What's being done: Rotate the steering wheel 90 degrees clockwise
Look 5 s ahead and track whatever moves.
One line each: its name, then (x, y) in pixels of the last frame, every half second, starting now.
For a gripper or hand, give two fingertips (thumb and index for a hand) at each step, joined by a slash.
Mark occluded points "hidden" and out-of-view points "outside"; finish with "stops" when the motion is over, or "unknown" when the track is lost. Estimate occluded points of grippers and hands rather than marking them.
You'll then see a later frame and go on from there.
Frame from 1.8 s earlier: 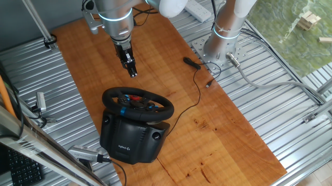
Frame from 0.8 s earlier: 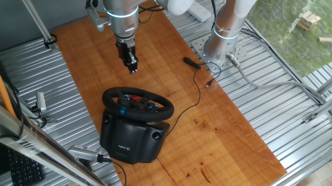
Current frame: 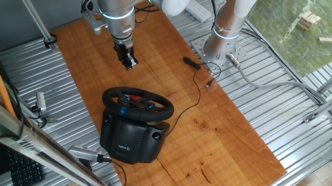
gripper: (128, 68)/(128, 68) (129, 69)/(129, 69) (133, 74)/(133, 74) (139, 71)/(139, 71) (140, 71)/(140, 71) (136, 75)/(136, 75) stops

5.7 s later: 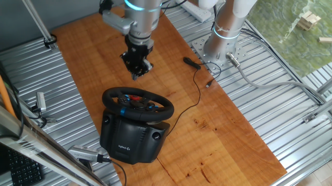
gripper: (134, 79)/(134, 79) (131, 83)/(131, 83) (124, 89)/(124, 89) (123, 90)/(123, 90) (118, 92)/(118, 92) (114, 93)/(114, 93) (113, 95)/(113, 95) stops

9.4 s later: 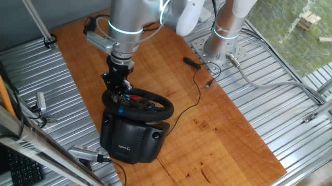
small wooden block: (325, 40) (325, 40) (325, 40) (325, 40) (325, 40) (325, 40) (325, 40) (325, 40) (325, 40) (324, 37) (320, 33)

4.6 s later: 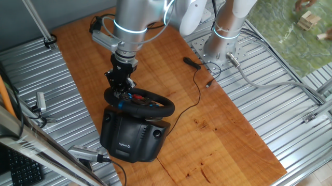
small wooden block: (324, 36) (319, 33) (315, 29) (314, 27) (314, 26) stops
hand on the left: (306, 7)/(297, 11) (306, 9)/(296, 15) (306, 11)/(295, 20) (307, 12)/(295, 22) (309, 12)/(296, 22) (310, 13)/(296, 23) (313, 13)/(297, 23) (316, 15)/(297, 22) (315, 13)/(297, 21) (313, 13)/(298, 22) (311, 14)/(299, 24)
hand on the right: (327, 32)/(324, 38) (323, 29)/(320, 35) (318, 25)/(316, 33) (317, 23)/(313, 32) (318, 23)/(311, 32) (319, 22)/(308, 32) (319, 22)/(308, 32) (319, 21)/(308, 31) (319, 19)/(307, 31) stops

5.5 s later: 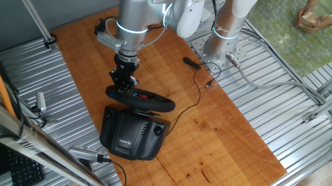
hand on the left: (309, 14)/(300, 26) (307, 14)/(303, 27) (308, 13)/(302, 26) (307, 12)/(299, 22) (307, 13)/(299, 22) (309, 13)/(299, 23) (311, 14)/(300, 24) (310, 14)/(298, 25) (315, 16)/(299, 24) (318, 16)/(300, 23) (318, 15)/(299, 23)
hand on the right: (317, 19)/(306, 28) (318, 20)/(310, 28) (317, 20)/(308, 27) (318, 22)/(307, 31) (318, 24)/(309, 32) (320, 24)/(310, 32) (322, 23)/(310, 32) (323, 21)/(311, 33) (323, 19)/(311, 33) stops

